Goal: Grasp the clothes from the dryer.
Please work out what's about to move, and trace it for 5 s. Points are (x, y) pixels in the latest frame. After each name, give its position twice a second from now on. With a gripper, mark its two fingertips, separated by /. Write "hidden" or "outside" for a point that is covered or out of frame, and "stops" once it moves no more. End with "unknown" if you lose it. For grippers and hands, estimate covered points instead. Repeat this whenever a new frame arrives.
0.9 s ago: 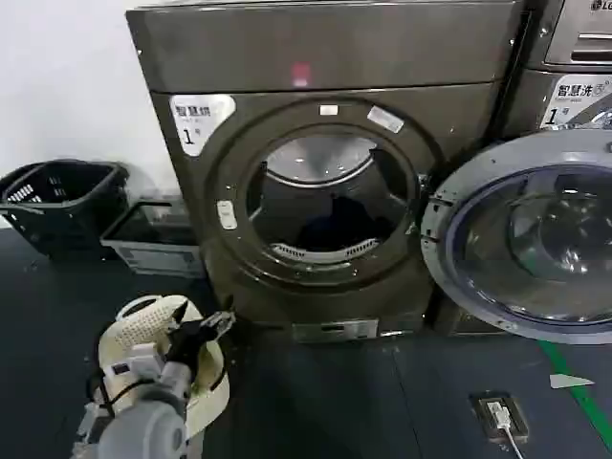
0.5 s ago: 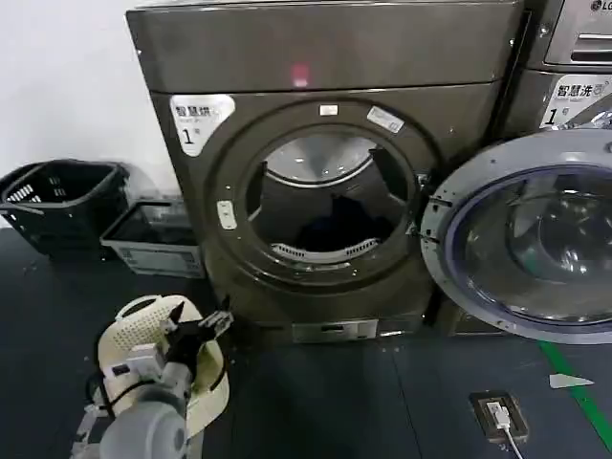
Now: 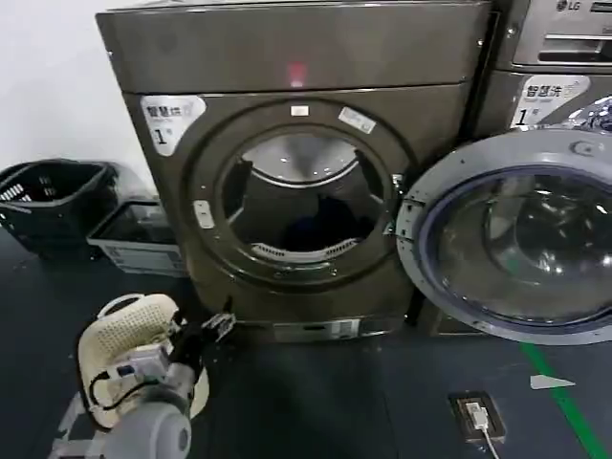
dark navy garment: (323, 229) (305, 229) (289, 228) (274, 227) (270, 227) (267, 234) (266, 243) (265, 253) (265, 261) stops
robot's left gripper: (194, 304)/(230, 299) (197, 304)/(232, 298) (198, 304)/(233, 297) (198, 305)/(232, 298) (196, 304)/(231, 298) (194, 305)/(230, 298) (193, 305)/(228, 299) (194, 294)/(229, 289) (213, 242)/(244, 239) (259, 205)/(283, 217) (274, 247)/(282, 270)

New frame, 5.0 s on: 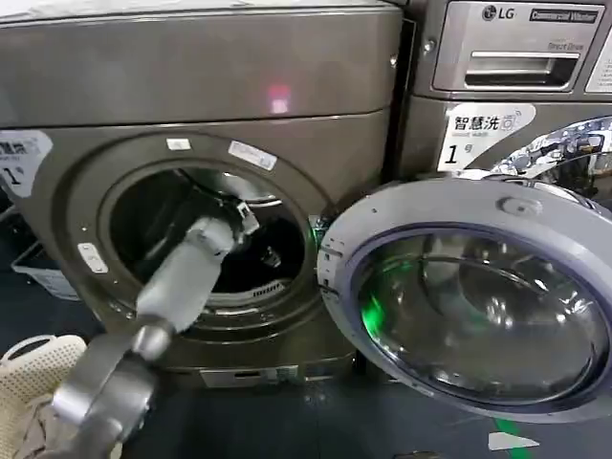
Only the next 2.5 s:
dark navy garment: (265, 261) (265, 261) (266, 261) (267, 259) (266, 250) (263, 247)
robot's left gripper: (274, 247)/(282, 270) (262, 268)/(265, 292) (265, 285)/(265, 285) (274, 261)/(274, 261) (280, 223)/(280, 223) (238, 208)/(238, 208)

